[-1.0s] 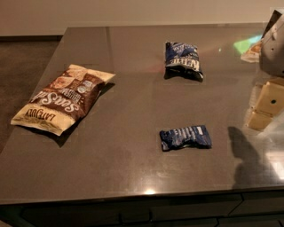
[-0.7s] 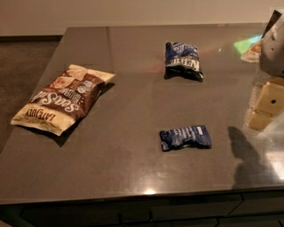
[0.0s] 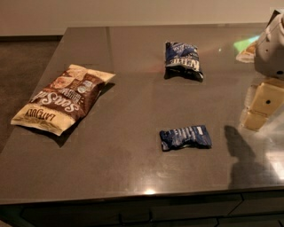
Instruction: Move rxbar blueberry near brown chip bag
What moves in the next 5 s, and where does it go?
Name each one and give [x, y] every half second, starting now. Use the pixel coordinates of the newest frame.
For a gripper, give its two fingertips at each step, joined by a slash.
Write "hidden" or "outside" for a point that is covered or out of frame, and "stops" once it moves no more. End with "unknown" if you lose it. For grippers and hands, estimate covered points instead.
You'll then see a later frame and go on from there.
blue rxbar blueberry bar: [185, 138] [185, 138] [185, 138] [185, 138] [185, 138] [185, 138] [184, 137] [180, 131] [161, 114] [137, 107] [113, 100]
robot gripper: [249, 128]/[238, 59] [220, 141]/[207, 75] [203, 149]/[188, 87] [200, 157]/[185, 97] [197, 163]/[183, 104] [188, 154]/[180, 118] [183, 144]/[178, 125] [178, 138]/[174, 119] [158, 121]/[156, 103] [134, 113]/[133, 95] [110, 107]/[110, 89]

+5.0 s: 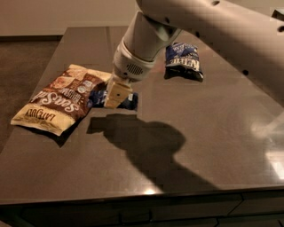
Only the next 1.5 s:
blue rxbar blueberry bar: [113, 100] [95, 95] [88, 91] [86, 89]
robot gripper: [110, 107]/[110, 89] [91, 102]/[92, 85] [83, 98]/[85, 81] [82, 96]/[83, 79]

